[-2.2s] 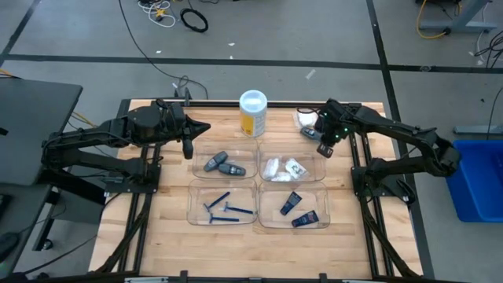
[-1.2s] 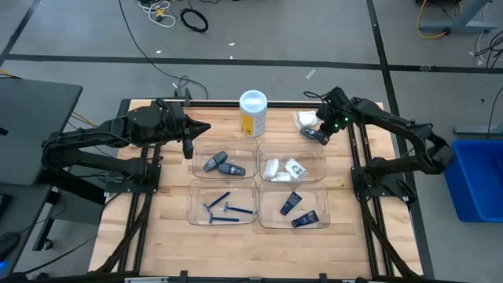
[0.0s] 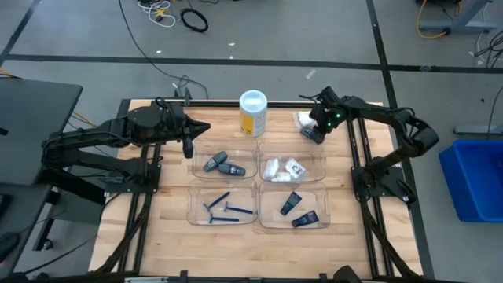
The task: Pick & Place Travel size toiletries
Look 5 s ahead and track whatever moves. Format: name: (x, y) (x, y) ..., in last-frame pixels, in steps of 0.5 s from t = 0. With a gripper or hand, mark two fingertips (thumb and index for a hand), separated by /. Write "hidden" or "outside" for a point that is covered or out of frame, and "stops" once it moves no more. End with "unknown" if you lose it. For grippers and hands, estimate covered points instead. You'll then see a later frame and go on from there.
robot's right gripper: (311, 136)/(313, 134) (314, 138)/(314, 138) (319, 136)/(319, 135) (319, 134)/(319, 134) (318, 128)/(318, 124) (320, 132)/(318, 122) (321, 134)/(320, 125) (319, 137)/(317, 127) stops

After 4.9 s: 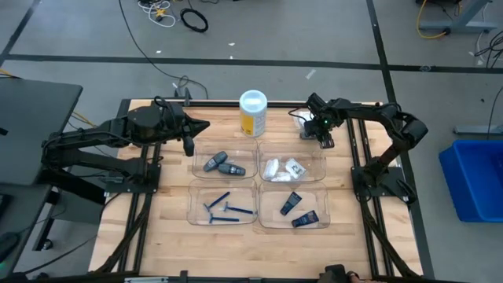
dark grey roll-on deodorant: (310, 134) (310, 129) (309, 124) (309, 119) (305, 119) (296, 123) (288, 138) (271, 136) (263, 132) (259, 128) (258, 127)
human hand: (349, 281)/(349, 273) (351, 280)/(350, 270) (354, 281)/(353, 271) (359, 281)/(358, 273) (363, 281)/(361, 275) outside outside outside outside outside outside
robot's right gripper: (319, 139)/(317, 130) (318, 134)/(317, 125) (318, 131)/(317, 122) (319, 124)/(319, 114) (315, 123)/(314, 113) (306, 129)/(306, 119) (298, 144)/(297, 133) (279, 146)/(280, 135) (263, 137)/(266, 126) (259, 140)/(260, 128) (257, 139)/(258, 127)

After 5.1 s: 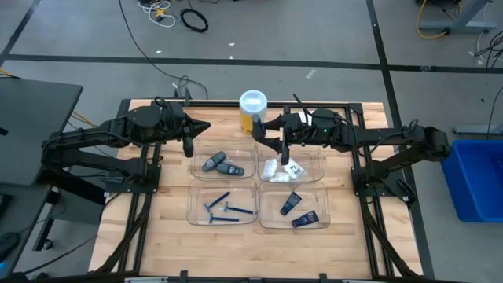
dark grey roll-on deodorant: (258, 127) (249, 136) (241, 145) (234, 152) (239, 159) (244, 163) stops
robot's right gripper: (256, 139)/(257, 127) (243, 143)/(244, 132) (236, 156)/(238, 146) (237, 162)/(239, 152) (237, 163)/(240, 151) (238, 161)/(240, 151) (243, 151)/(245, 143) (255, 144)/(256, 137) (264, 140)/(265, 135) (284, 126)/(285, 123) (302, 116)/(303, 114)

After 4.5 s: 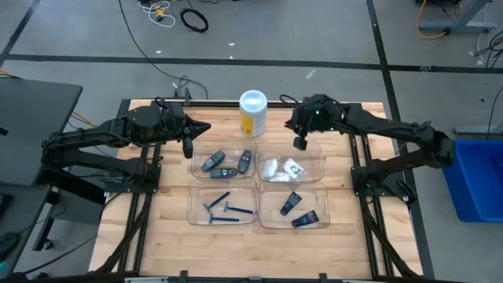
robot's right gripper: (284, 126)/(285, 123) (302, 116)/(303, 114) (305, 120)/(306, 115) (304, 123)/(305, 114) (305, 122)/(306, 113) (305, 118)/(304, 110) (305, 126)/(303, 119) (304, 129)/(302, 122) stops

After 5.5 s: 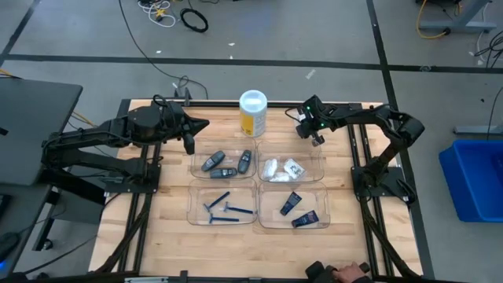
white plastic-wrapped packet: (307, 119) hidden hidden hidden (302, 122) (295, 135) (291, 147) (291, 153) (292, 158) stops
human hand: (332, 272)/(329, 267) (336, 274)/(333, 268) (340, 276)/(336, 269) (343, 278)/(340, 270) outside outside outside outside outside outside outside
robot's right gripper: (301, 129)/(301, 128) (301, 126)/(301, 125) (301, 118)/(301, 118) (300, 113)/(300, 113) (297, 115)/(297, 115) (289, 129)/(289, 129) (285, 143)/(285, 143) (291, 154)/(291, 154) (291, 155)/(291, 154) (292, 156)/(290, 152) (283, 154)/(283, 150)

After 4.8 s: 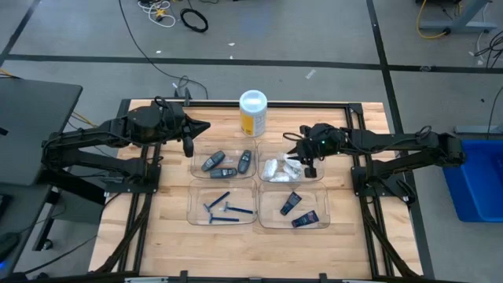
robot's left gripper: (210, 124)/(210, 125) (210, 124)/(210, 125) (210, 124)/(210, 125) (210, 124)/(210, 125) (210, 124)/(210, 125) (210, 124)/(210, 125) (210, 124)/(210, 125) (210, 124)/(210, 125) (210, 123)/(210, 124) (206, 131)/(206, 132) (200, 145)/(200, 146)
robot's right gripper: (288, 158)/(288, 154) (277, 143)/(278, 140) (278, 149)/(278, 149) (295, 165)/(295, 165) (307, 166)/(307, 165) (314, 164)/(314, 163) stops

